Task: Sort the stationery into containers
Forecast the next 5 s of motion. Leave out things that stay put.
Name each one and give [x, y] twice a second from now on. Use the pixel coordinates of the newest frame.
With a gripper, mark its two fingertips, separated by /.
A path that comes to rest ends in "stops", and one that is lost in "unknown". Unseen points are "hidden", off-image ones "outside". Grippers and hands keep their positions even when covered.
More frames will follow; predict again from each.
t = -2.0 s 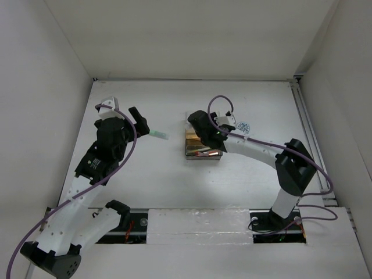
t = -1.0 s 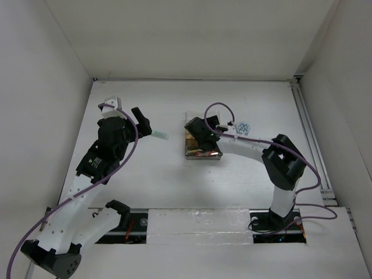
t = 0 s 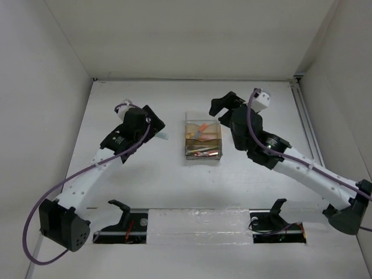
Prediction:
green highlighter: [158, 134] [158, 134] [158, 134] [160, 134] [161, 134] [169, 129] [188, 122] [201, 122] [203, 135] stops
robot's left gripper: [145, 135]/[162, 122] [158, 133]/[169, 116] [153, 138]/[161, 122] [155, 136]/[158, 130] [158, 133]/[159, 131] [160, 119]/[161, 115] [191, 115]/[193, 112] [199, 121]/[201, 118] [201, 132]/[202, 129] [203, 131]/[204, 128] [203, 130]/[204, 127]
robot's right gripper: [214, 99]/[231, 108] [234, 112]/[251, 117] [240, 122]/[255, 123] [239, 124]/[254, 125] [244, 125]/[259, 124] [245, 127]/[260, 126] [250, 128]/[266, 128] [253, 130]/[268, 130] [253, 131]/[269, 131] [255, 132]/[271, 132] [254, 133]/[269, 133]

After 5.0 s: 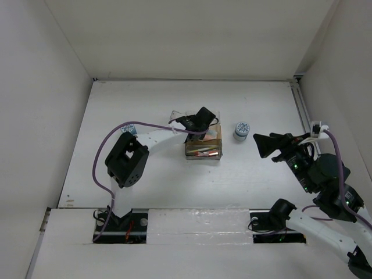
robot's left gripper: [203, 130]/[204, 127] [201, 135]/[206, 123] [199, 125]/[210, 106] [160, 118]/[176, 102] [121, 131]/[141, 115] [116, 143]/[137, 131] [118, 140]/[138, 129] stops
robot's right gripper: [254, 133]/[269, 133] [253, 135]/[268, 133] [252, 134]/[268, 133] [229, 129]/[243, 132] [241, 124]/[256, 132] [240, 127]/[256, 134] [236, 121]/[251, 126] [235, 123]/[251, 128] [232, 126]/[248, 130] stops

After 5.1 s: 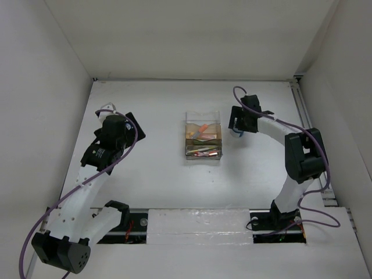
orange-capped highlighter: [200, 131] [200, 131] [200, 131] [200, 131] [200, 131] [200, 132] [201, 134] [202, 138] stops
blue jar with patterned lid: [237, 128] [237, 128] [238, 127] [235, 120] [219, 110] [204, 112] [202, 117] [199, 118] [197, 118] stops
robot's right gripper: [231, 127]/[246, 129] [231, 129]/[245, 130] [232, 127]/[245, 128] [233, 122]/[247, 123] [210, 105]/[224, 105] [200, 115]/[213, 114] [197, 120]/[210, 118] [194, 119]/[207, 117] [192, 120]/[205, 118] [190, 121]/[203, 118] [188, 122]/[203, 118]

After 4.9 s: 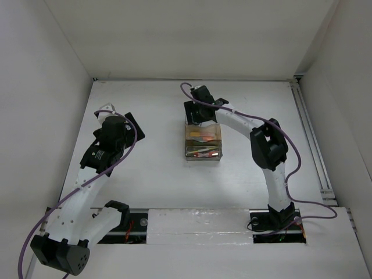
blue jar with patterned lid: [129, 131] [129, 131] [129, 131] [129, 131] [128, 132] [124, 133] [126, 133] [169, 104] [195, 102] [202, 110] [209, 118]
robot's left gripper: [118, 140]/[139, 130] [118, 140]/[139, 130] [118, 141]/[138, 130] [121, 133]/[138, 121] [120, 139]/[136, 128] [118, 138]/[130, 128] [121, 138]/[130, 131] [160, 104]/[172, 100] [201, 114]/[213, 114] [206, 112]/[218, 112] [205, 117]/[216, 117]
robot's right gripper: [189, 122]/[203, 119] [187, 118]/[204, 114] [191, 108]/[211, 104] [208, 120]/[228, 115] [204, 129]/[224, 122] [205, 129]/[224, 122] [207, 129]/[226, 121] [222, 119]/[243, 116] [231, 120]/[251, 118] [238, 122]/[259, 120] [239, 122]/[260, 121]

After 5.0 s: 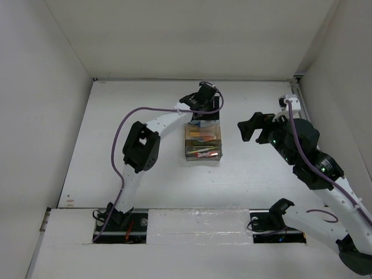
robot's right gripper: [239, 122]/[260, 121] [239, 122]/[260, 121] [239, 123]/[260, 121] [238, 124]/[259, 122] [238, 124]/[259, 122] [238, 124]/[259, 122] [237, 124]/[258, 122] [236, 126]/[256, 123] [235, 126]/[255, 123] stops

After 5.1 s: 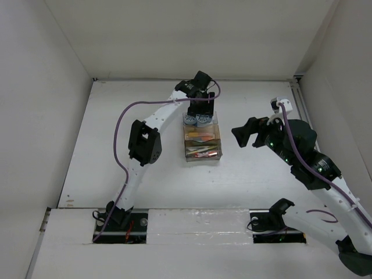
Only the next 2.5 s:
robot's left gripper: [199, 116]/[210, 117] [200, 117]/[211, 118] [198, 115]/[216, 116] [199, 111]/[218, 111] [156, 93]/[181, 87] [110, 143]/[133, 133]
robot's right gripper: [233, 128]/[253, 124] [232, 129]/[251, 124] [232, 129]/[251, 124] [231, 129]/[251, 124] [244, 126]/[265, 125] [271, 132]/[291, 133]

